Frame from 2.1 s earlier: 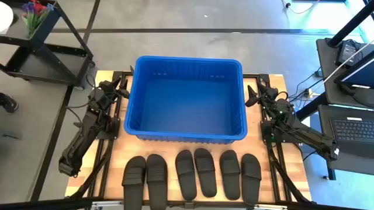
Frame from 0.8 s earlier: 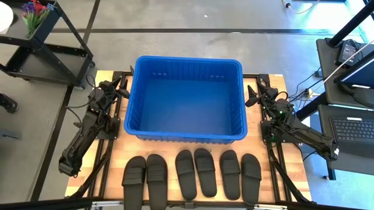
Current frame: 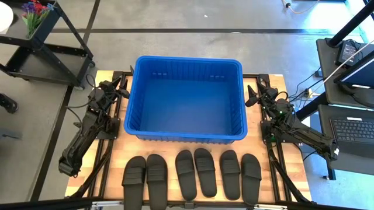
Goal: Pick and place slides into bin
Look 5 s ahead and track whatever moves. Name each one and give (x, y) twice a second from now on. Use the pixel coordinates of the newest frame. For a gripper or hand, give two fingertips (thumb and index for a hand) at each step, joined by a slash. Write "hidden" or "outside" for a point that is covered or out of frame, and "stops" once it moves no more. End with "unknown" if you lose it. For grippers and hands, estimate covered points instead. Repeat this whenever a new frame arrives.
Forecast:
left gripper: (121, 77)/(127, 80) (121, 77)/(127, 80) (121, 77)/(127, 80) (119, 74)/(125, 79) (117, 72)/(123, 79) (122, 70)/(124, 82) (143, 65)/(142, 76) (175, 111)/(170, 124) (176, 162)/(167, 174) (167, 191)/(153, 202) (159, 196)/(145, 205)

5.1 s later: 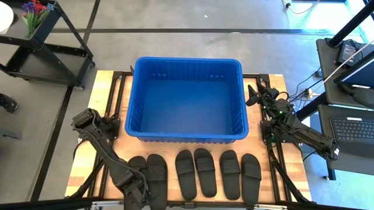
left gripper: (158, 197)/(144, 205) (157, 195)/(143, 204) (152, 192)/(139, 198) (148, 188)/(135, 192) (143, 184)/(130, 185) (142, 182)/(130, 184) (142, 180)/(130, 182) (143, 178)/(130, 181) (144, 174)/(132, 176) (144, 173)/(132, 174) (140, 172)/(134, 174)

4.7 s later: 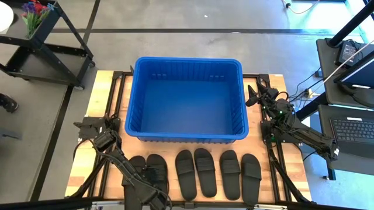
black slide sandal: (134, 184) (133, 183) (137, 193) (139, 200) (143, 197) (149, 177) (161, 130) (167, 78) (172, 82) (170, 91) (163, 96)
left gripper: (143, 173)/(132, 174) (138, 172)/(135, 173) (141, 182)/(137, 184) (142, 191)/(138, 192) (143, 189)/(139, 191) (146, 169)/(143, 172) (157, 124)/(155, 127) (164, 79)/(162, 82) (172, 85)/(170, 88) (173, 94)/(170, 96) (165, 98)/(163, 100)

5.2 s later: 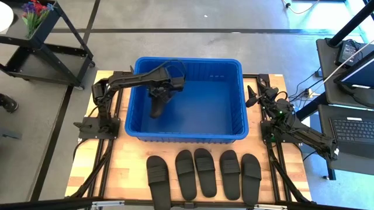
black slide sandal: (160, 96) (154, 94) (152, 93) (152, 95) (152, 96) stops
left gripper: (162, 97)/(160, 100) (156, 94)/(153, 96) (154, 93)/(151, 96) (156, 94)/(152, 98) (163, 93)/(158, 99) (171, 92)/(166, 98) (178, 91)/(174, 98) (182, 107)/(175, 114) (178, 160)/(166, 169) (175, 184)/(162, 188) (166, 178)/(153, 180)
hand on the left: outside outside outside outside outside outside (30, 20)/(37, 25) (18, 10)/(22, 15) (15, 9)/(19, 14) outside outside

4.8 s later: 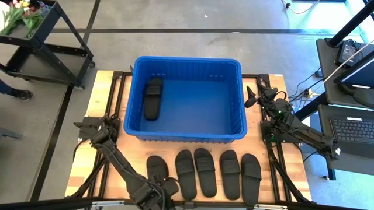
black slide sandal: (159, 184) (159, 184) (159, 184) (159, 184) (159, 183) (162, 184) (168, 186) (171, 162) (173, 130) (174, 99) (172, 94)
left gripper: (168, 181)/(155, 183) (164, 173)/(151, 176) (163, 173)/(151, 175) (163, 172)/(152, 174) (160, 171)/(154, 173) (162, 172)/(159, 174) (170, 175)/(166, 177) (173, 155)/(170, 156) (175, 128)/(172, 129) (177, 100)/(174, 102) (175, 96)/(172, 98)

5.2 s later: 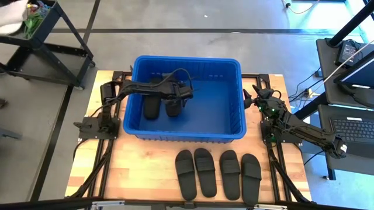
black utility cart: (40, 42) (45, 43) (52, 44) (49, 47) (42, 55) (38, 68) (37, 83) (35, 104) (33, 125) (30, 148) (23, 178)
left gripper: (174, 96)/(171, 98) (172, 96)/(170, 98) (171, 95)/(169, 97) (172, 96)/(169, 98) (172, 96)/(168, 98) (172, 94)/(168, 98) (174, 94)/(168, 100) (175, 96)/(169, 103) (177, 98)/(171, 106) (181, 101)/(174, 115) (174, 107)/(174, 119)
right gripper: (244, 89)/(253, 85) (244, 89)/(253, 85) (244, 89)/(253, 85) (244, 89)/(253, 85) (244, 89)/(253, 85) (244, 89)/(253, 85) (244, 89)/(253, 85) (244, 89)/(253, 85) (244, 89)/(253, 85) (245, 86)/(254, 82) (255, 77)/(263, 71)
hand on the left: outside outside outside outside outside outside outside outside (9, 64)/(5, 72) (4, 88)/(2, 95) outside
hand on the right: outside outside outside outside outside outside (29, 12)/(36, 15) (41, 27)/(48, 30) (58, 47)/(65, 49) (60, 80)/(67, 81) (50, 139)/(58, 139)

